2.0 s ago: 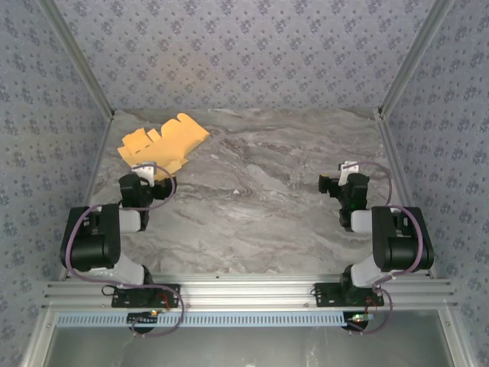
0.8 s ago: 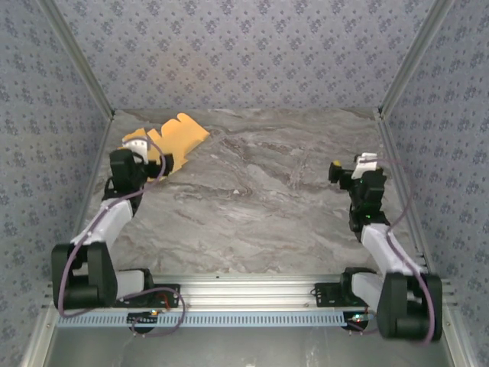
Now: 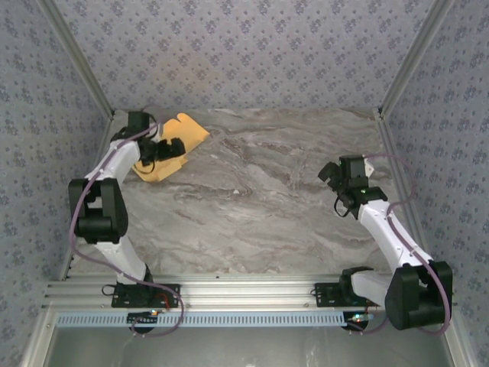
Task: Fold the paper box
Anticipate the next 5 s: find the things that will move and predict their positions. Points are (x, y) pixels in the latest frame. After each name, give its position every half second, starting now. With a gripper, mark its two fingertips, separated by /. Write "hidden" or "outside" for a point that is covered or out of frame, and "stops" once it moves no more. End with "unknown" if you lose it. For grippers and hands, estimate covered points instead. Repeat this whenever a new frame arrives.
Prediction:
orange paper box: (164, 148) (164, 148) (153, 163) (208, 172) (290, 189) (290, 189) (261, 185) (242, 205) (243, 211) (243, 212) (239, 213)
robot's left gripper: (157, 158)/(180, 150) (172, 163)/(188, 164) (179, 174)/(179, 174) (246, 174)/(246, 174) (283, 178)/(298, 179) (210, 177)/(237, 175) (174, 182)/(202, 176) (158, 183)/(187, 178) (165, 201)/(191, 196) (175, 216)/(198, 209) (182, 213)/(204, 205)
robot's right gripper: (329, 172)/(351, 190) (333, 171)/(356, 189) (331, 171)/(353, 189) (322, 176)/(344, 194) (330, 185)/(350, 203) (306, 209)/(322, 218) (298, 193)/(299, 192) (265, 177)/(265, 177) (263, 178)/(266, 165) (294, 195)/(305, 196) (276, 208)/(282, 210)

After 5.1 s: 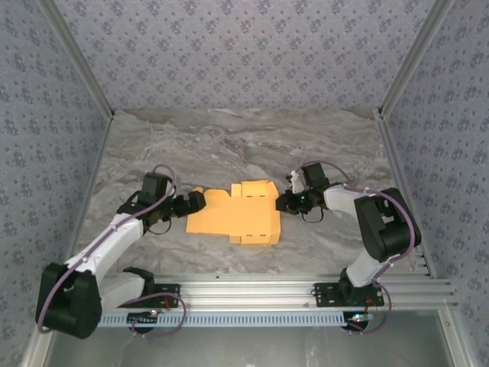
orange paper box: (238, 213) (241, 200) (259, 207) (265, 213) (269, 220) (270, 215) (269, 206) (269, 197) (271, 200) (273, 202) (274, 214)
robot's left gripper: (180, 207)/(202, 200) (169, 191)/(193, 185) (190, 185)/(212, 190) (222, 181)/(241, 191) (236, 186)/(252, 198) (241, 189)/(243, 190) (236, 190)/(237, 190) (231, 182)/(231, 182) (233, 185)/(233, 185) (233, 187)/(233, 187) (239, 193)/(239, 193)
robot's right gripper: (275, 207)/(276, 208) (274, 181)/(274, 181) (273, 170)/(273, 170) (272, 184)/(272, 184) (273, 183)/(273, 182) (275, 184)/(276, 183) (273, 180)/(279, 172) (256, 195)/(270, 185) (240, 205)/(258, 198) (245, 200)/(258, 197) (258, 194)/(272, 194)

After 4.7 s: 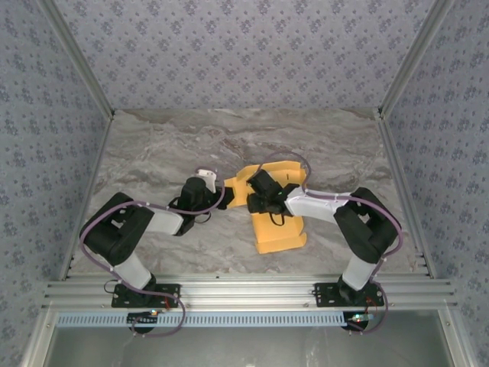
orange paper box: (274, 203) (274, 220) (274, 218) (279, 212) (284, 205) (284, 194) (284, 193) (284, 196) (285, 203) (288, 207) (288, 208)
robot's left gripper: (233, 188)/(234, 188) (241, 195)/(242, 195) (240, 193)/(241, 193) (237, 192)/(245, 195) (223, 190)/(244, 201) (223, 188)/(242, 197) (235, 191)/(249, 199) (249, 190)/(258, 196) (252, 191)/(258, 194) (258, 190)/(265, 193) (263, 188)/(271, 192)
robot's right gripper: (253, 202)/(265, 200) (265, 185)/(280, 189) (277, 173)/(284, 190) (277, 178)/(277, 179) (276, 175)/(276, 176) (272, 169)/(272, 170) (273, 174)/(273, 174) (273, 178)/(273, 178) (276, 185)/(276, 185) (282, 188)/(282, 188) (285, 190)/(285, 190)

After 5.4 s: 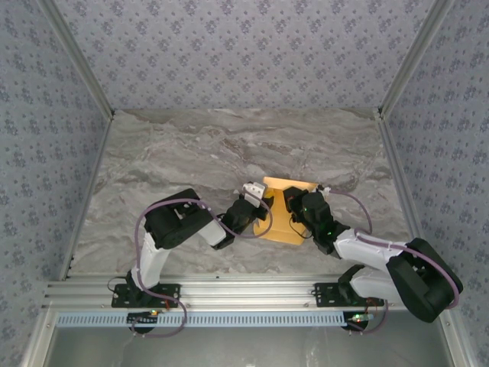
orange paper box: (287, 209) (284, 211) (287, 212) (288, 212) (288, 213) (284, 213) (278, 213) (277, 213) (269, 209) (259, 204) (254, 205)
robot's left gripper: (264, 188)/(271, 191) (251, 185)/(268, 192) (256, 188)/(273, 199) (247, 187)/(262, 199) (261, 187)/(269, 194) (265, 186)/(271, 190) (267, 183)/(271, 185) (267, 182)/(270, 183) (264, 180)/(265, 181) (247, 174)/(248, 175) (245, 180)/(246, 180)
robot's right gripper: (285, 190)/(285, 190) (284, 192)/(284, 192) (288, 192)/(288, 192) (289, 192)/(289, 192) (289, 193)/(289, 193) (288, 194)/(289, 194) (286, 197)/(286, 197) (286, 198)/(286, 198) (286, 200)/(287, 205) (293, 175)/(299, 186) (295, 166)/(305, 172)

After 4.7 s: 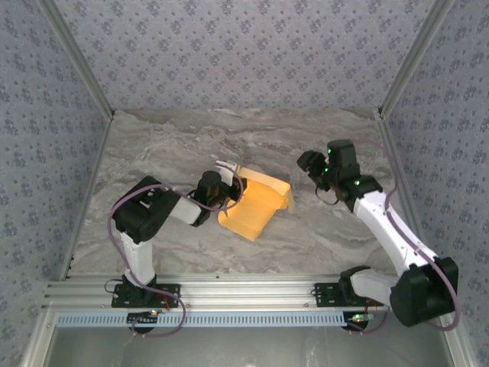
orange paper box: (254, 202) (254, 206) (259, 213) (270, 209) (269, 210) (268, 211) (265, 211) (263, 209) stops
robot's left gripper: (245, 176)/(247, 176) (244, 180)/(246, 181) (250, 185)/(254, 188) (254, 187)/(255, 188) (261, 186)/(262, 187) (261, 184)/(264, 188) (254, 184)/(261, 192) (250, 179)/(258, 188) (252, 180)/(257, 185) (255, 177)/(261, 183) (258, 176)/(265, 183)
robot's right gripper: (301, 160)/(311, 170) (291, 171)/(302, 176) (290, 170)/(301, 174) (290, 173)/(301, 175) (282, 180)/(294, 181) (276, 185)/(286, 187) (271, 187)/(282, 188) (270, 187)/(280, 189) (269, 187)/(279, 188) stops

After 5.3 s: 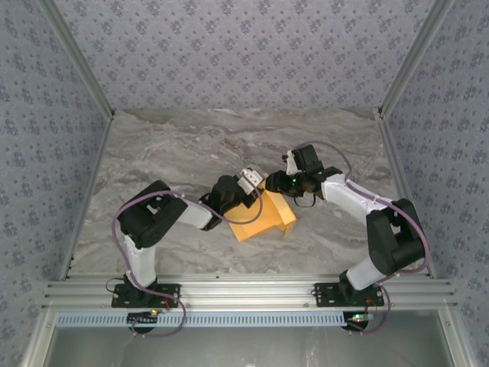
orange paper box: (258, 209) (258, 209) (259, 210) (264, 210) (264, 210) (264, 210) (267, 214) (270, 218) stops
robot's left gripper: (259, 176)/(264, 182) (258, 181)/(263, 186) (262, 178)/(267, 182) (264, 180)/(265, 181) (264, 180)/(265, 181) (265, 178)/(268, 181) (266, 182)/(268, 183) (268, 183)/(275, 189) (261, 186)/(271, 197) (235, 182)/(246, 192) (212, 181)/(225, 189)
robot's right gripper: (267, 186)/(276, 188) (266, 187)/(276, 189) (265, 187)/(274, 190) (268, 186)/(277, 189) (269, 186)/(278, 189) (269, 186)/(278, 189) (270, 187)/(281, 191) (276, 181)/(290, 184) (275, 177)/(292, 177) (259, 182)/(280, 173) (258, 191)/(276, 180)

